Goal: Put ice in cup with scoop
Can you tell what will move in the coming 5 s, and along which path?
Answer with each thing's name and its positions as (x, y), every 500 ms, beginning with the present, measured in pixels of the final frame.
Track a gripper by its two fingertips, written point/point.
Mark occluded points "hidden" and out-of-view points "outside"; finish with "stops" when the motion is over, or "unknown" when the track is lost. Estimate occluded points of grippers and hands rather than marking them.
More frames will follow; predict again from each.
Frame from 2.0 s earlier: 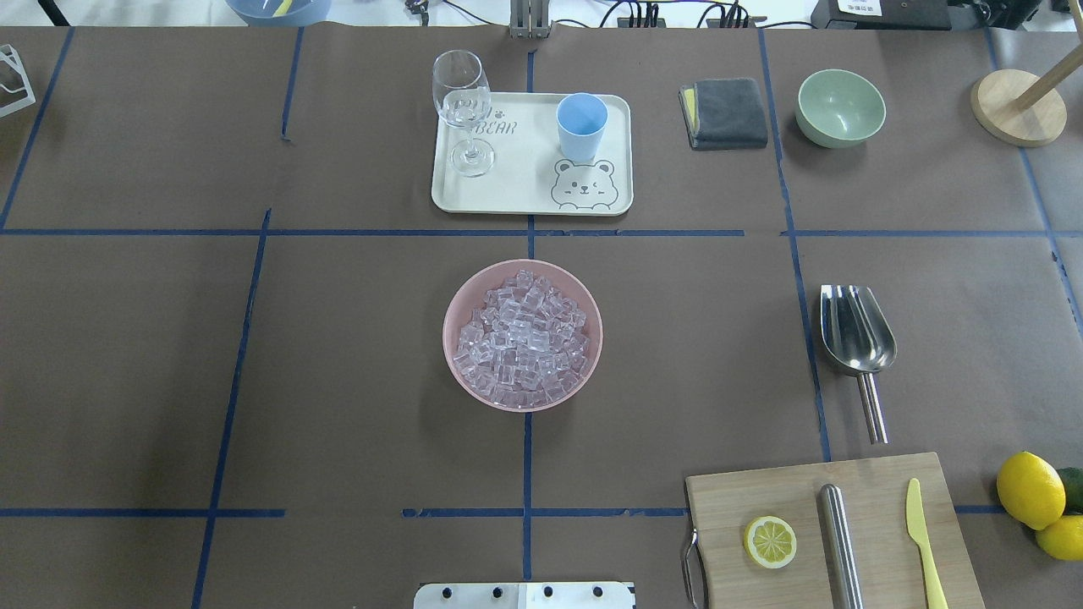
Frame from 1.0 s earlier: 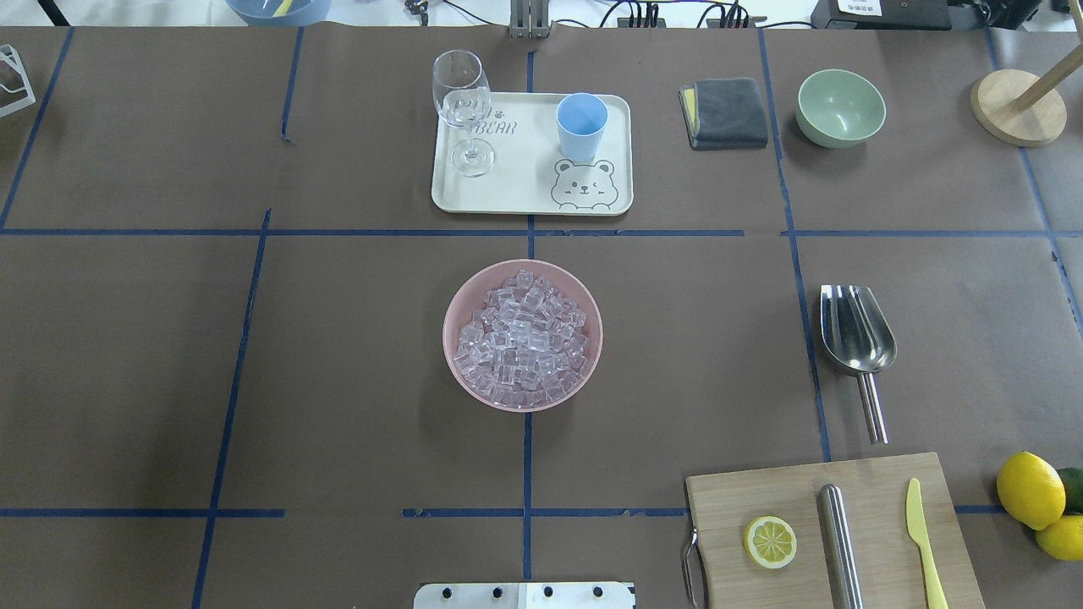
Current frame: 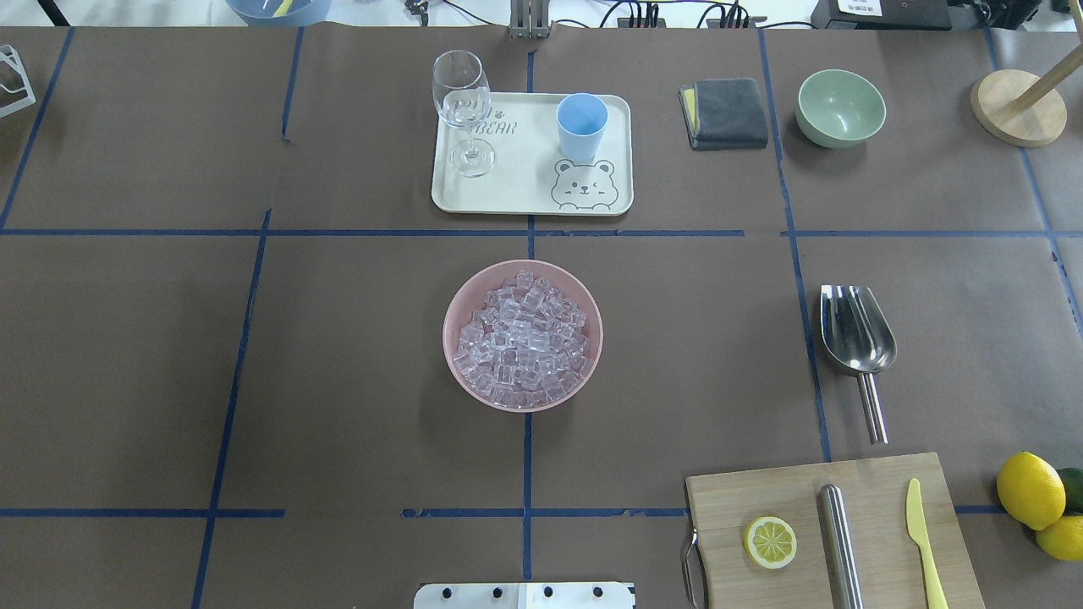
robot's left gripper: outside (129, 173)/(149, 225) (328, 254)/(333, 311) (428, 316)/(427, 376) (443, 317)/(442, 377) (452, 322)/(449, 383) stops
robot's right gripper: outside (1051, 235)/outside (1031, 231)/outside (1022, 230)/(1080, 216) (1003, 233)/(1063, 220) (968, 251)/(1029, 240) (885, 307)/(954, 304) (854, 379)/(923, 379) (844, 409)/(902, 414) (841, 416)/(888, 419) (849, 419)/(879, 419)

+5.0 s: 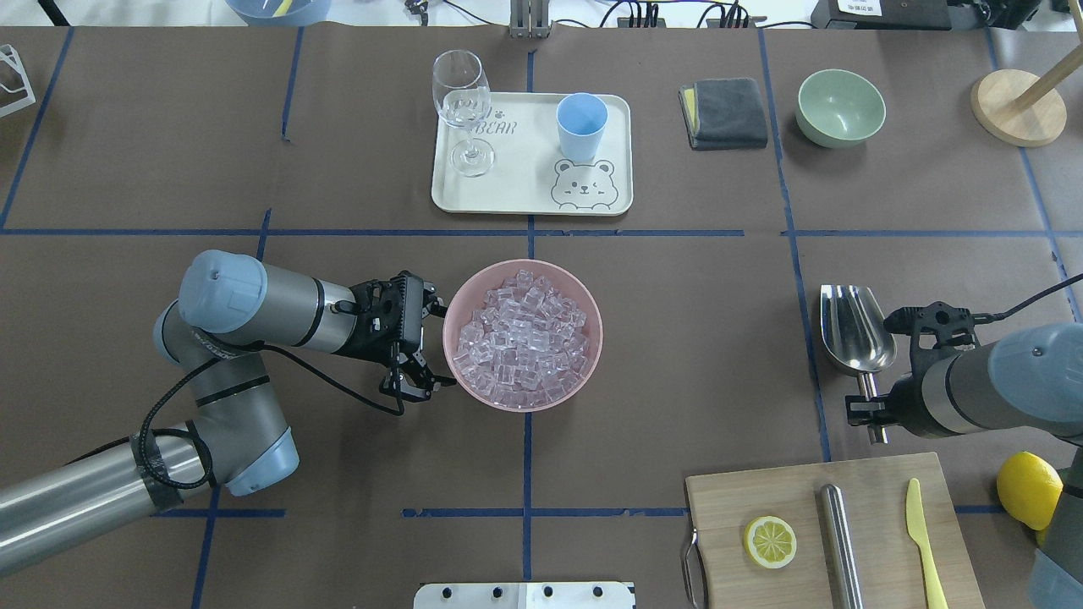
metal ice scoop: (860, 343) (855, 338) (851, 330) (826, 305) (801, 300) (763, 307) (684, 311) (627, 325) (585, 350) (571, 352) (556, 350)
robot's right gripper: (850, 419)/(878, 419) (857, 416)/(872, 416) (857, 407)/(872, 406) (870, 380)/(882, 371) (877, 364)/(885, 352) (847, 365)/(855, 351) (777, 367)/(785, 351) (711, 367)/(720, 349) (676, 396)/(685, 378) (670, 401)/(678, 383) (653, 405)/(661, 388)

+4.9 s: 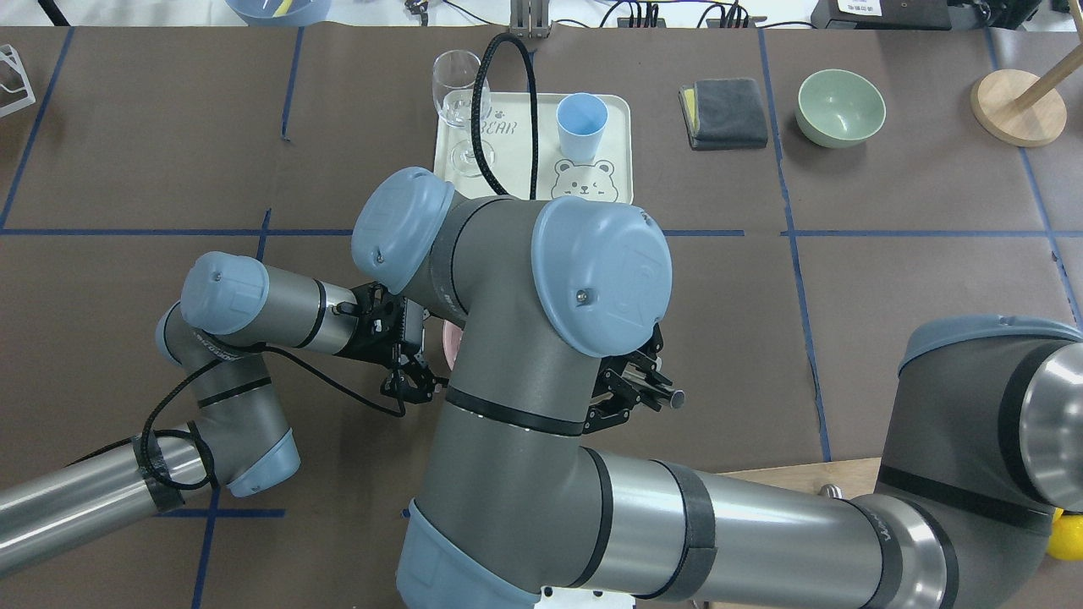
metal ice scoop: (558, 350) (547, 347) (535, 343) (536, 340) (537, 337) (540, 335) (546, 334) (558, 310) (585, 261) (624, 178) (644, 103)
robot's right gripper: (654, 405)/(662, 387) (644, 399)/(652, 382) (631, 390)/(639, 374) (619, 384)/(626, 369) (613, 381)/(621, 367) (627, 384)/(635, 370) (635, 387)/(643, 373) (647, 375)/(656, 361) (675, 330)/(685, 316) (710, 241)/(721, 228) (719, 168)/(729, 156)

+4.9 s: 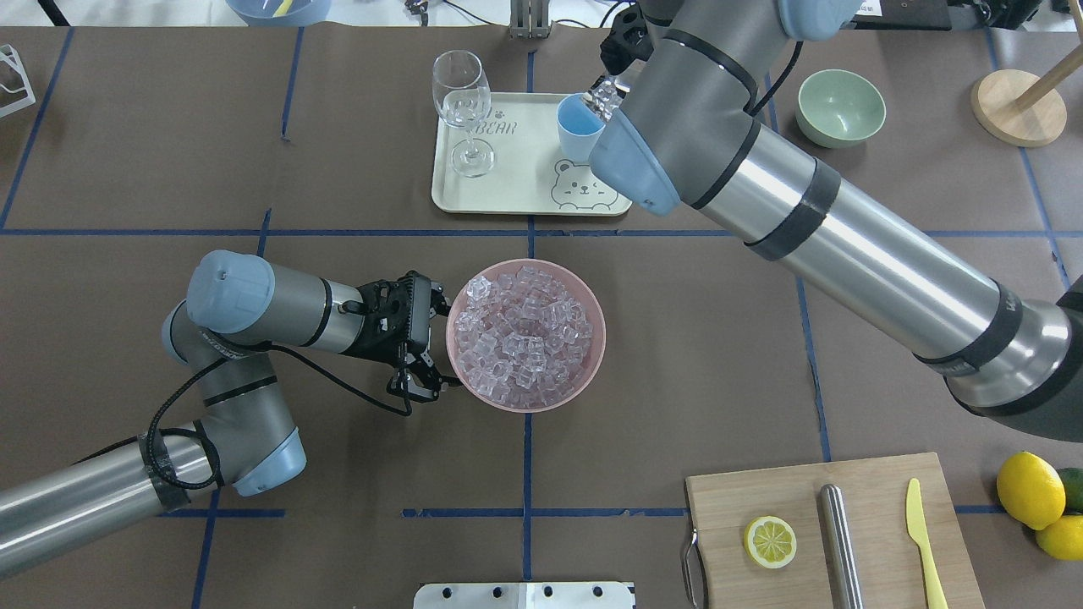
metal ice scoop: (643, 105) (646, 97) (640, 91) (636, 87) (635, 85) (635, 85) (639, 84) (665, 85) (729, 97) (812, 157) (879, 245)
robot's right gripper: (718, 176)/(728, 164) (723, 161)/(733, 149) (736, 155)/(745, 143) (745, 143)/(754, 131) (751, 141)/(761, 129) (752, 140)/(761, 127) (749, 137)/(759, 125) (754, 132)/(766, 121) (799, 157)/(814, 147) (883, 274)/(902, 269) (901, 348)/(919, 346)

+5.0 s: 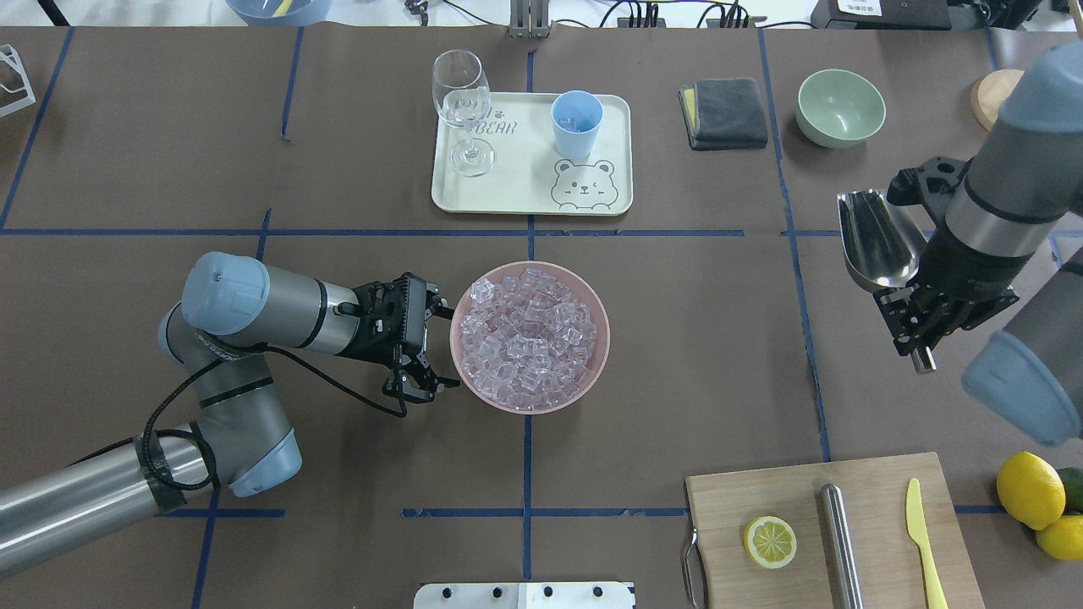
metal ice scoop: (885, 254) (869, 299) (866, 326) stops
robot's left gripper: (458, 322)/(455, 383) (458, 322)/(455, 383) (458, 322)/(455, 383) (459, 323)/(456, 384) (459, 322)/(456, 384) (459, 323)/(456, 384) (459, 323)/(456, 384) (459, 321)/(456, 382) (458, 319)/(455, 381) (448, 297)/(447, 358) (394, 230)/(404, 290)
robot's right gripper: (898, 353)/(916, 351) (874, 393)/(890, 392) (876, 414)/(892, 413) (876, 419)/(892, 419) (867, 421)/(883, 421) (853, 424)/(876, 425) (830, 390)/(896, 393) (883, 307)/(954, 302) (1053, 260)/outside outside outside

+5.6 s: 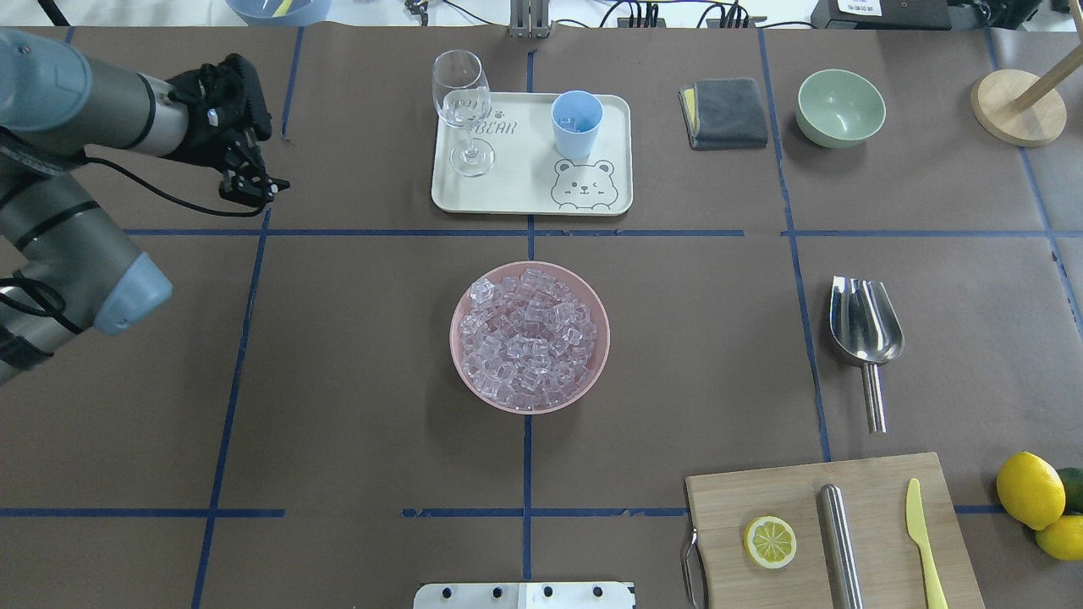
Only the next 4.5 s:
robot's left gripper: (276, 131)/(292, 193) (69, 47)/(108, 105) outside outside outside outside outside outside outside outside

